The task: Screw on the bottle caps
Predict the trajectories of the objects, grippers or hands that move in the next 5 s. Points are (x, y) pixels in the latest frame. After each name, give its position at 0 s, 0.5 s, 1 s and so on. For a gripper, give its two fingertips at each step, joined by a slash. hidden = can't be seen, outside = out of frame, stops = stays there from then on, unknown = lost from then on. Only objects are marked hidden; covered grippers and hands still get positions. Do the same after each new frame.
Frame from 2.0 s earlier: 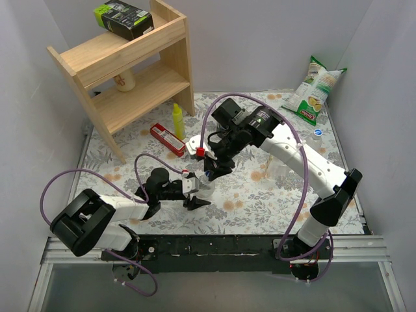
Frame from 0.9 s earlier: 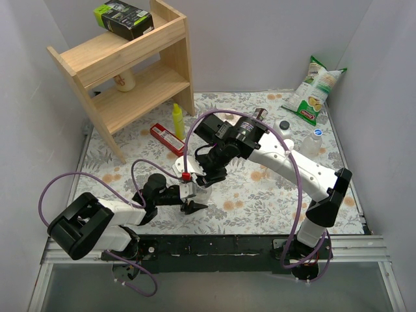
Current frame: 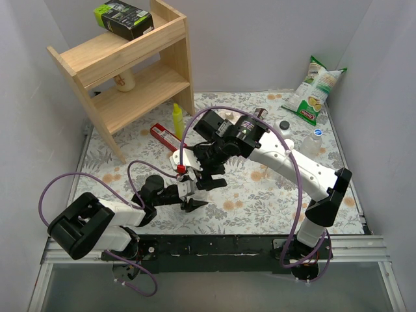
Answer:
clear plastic bottle: (199, 190) (200, 189) (200, 189) (198, 184) (201, 176) (201, 173) (202, 172) (202, 168) (205, 164) (207, 163) (206, 170)
blue bottle cap: hidden hidden hidden hidden (202, 158) (202, 155) (203, 153) (201, 150) hidden (215, 144) (218, 155)
robot's left gripper: (206, 189)/(209, 202) (208, 188)/(210, 200) (207, 189)/(210, 200) (205, 184)/(209, 195) (207, 183)/(210, 194) (208, 181)/(211, 192) (209, 179)/(212, 189) (209, 181)/(212, 191) (212, 179)/(215, 189) (211, 175)/(214, 184) (204, 180)/(206, 191)
robot's right gripper: (206, 190)/(197, 167) (205, 191)/(195, 168) (207, 190)/(198, 167) (222, 195)/(215, 171) (208, 158)/(207, 134) (202, 173)/(197, 151) (210, 176)/(205, 153) (210, 161)/(209, 139) (205, 168)/(202, 147) (214, 167)/(213, 143) (225, 157)/(224, 134)

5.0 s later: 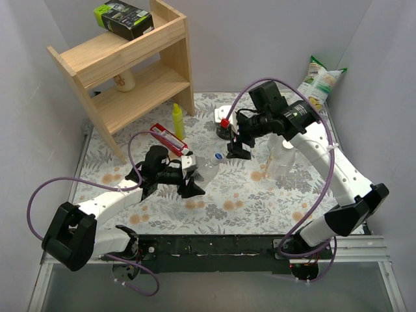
clear plastic bottle: (205, 171) (204, 182) (204, 183) (202, 175) (200, 167) (204, 175) (203, 171) (202, 164) (204, 165) (205, 177) (203, 174)
blue bottle cap: (218, 156) hidden hidden hidden (215, 153) (221, 164) hidden hidden (220, 153) (223, 168) (220, 163)
robot's left gripper: (204, 181)/(205, 192) (200, 188)/(200, 200) (201, 188)/(201, 200) (192, 174)/(197, 185) (195, 176)/(198, 187) (200, 180)/(200, 192) (201, 179)/(201, 191) (193, 168)/(198, 179) (197, 171)/(200, 182) (200, 179)/(201, 191) (200, 180)/(200, 193)
robot's right gripper: (226, 157)/(224, 134) (225, 182)/(215, 166) (220, 178)/(215, 170) (214, 161)/(214, 156) (224, 152)/(222, 136) (231, 174)/(223, 156) (224, 174)/(218, 165) (214, 156)/(214, 150) (225, 138)/(222, 119) (229, 175)/(221, 160) (223, 175)/(217, 167)

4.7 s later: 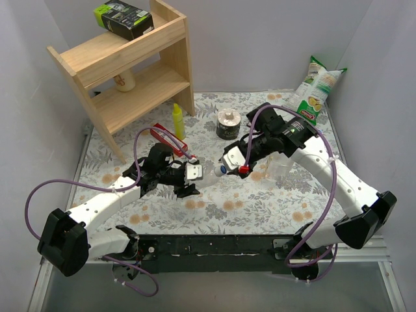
clear plastic bottle: (205, 179) (202, 171) (200, 165) (203, 170) (205, 175) (203, 172) (201, 168) (202, 166) (214, 170) (224, 174) (223, 173)
blue bottle cap: (223, 170) (218, 160) (215, 152) (219, 158) (221, 164) (214, 158) (208, 151) (206, 146) (215, 150) (224, 159) (225, 159)
robot's left gripper: (200, 180)/(200, 192) (200, 180)/(201, 192) (190, 171)/(195, 182) (197, 175)/(199, 187) (200, 178)/(202, 191) (200, 175)/(202, 187) (201, 172)/(204, 183) (203, 170)/(208, 184) (181, 169)/(195, 186) (181, 173)/(193, 191) (182, 175)/(194, 193)
robot's right gripper: (226, 174)/(219, 161) (222, 175)/(217, 167) (215, 160)/(216, 157) (226, 150)/(221, 129) (224, 172)/(217, 159) (216, 165)/(213, 157) (206, 157)/(205, 150) (200, 154)/(200, 150) (218, 155)/(218, 148) (222, 167)/(222, 160) (223, 167)/(224, 159)

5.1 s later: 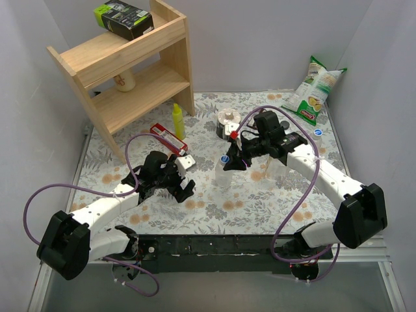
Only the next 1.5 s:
robot's right gripper: (223, 167)/(224, 159) (223, 170)/(224, 156) (224, 169)/(226, 149) (236, 135)/(251, 117)

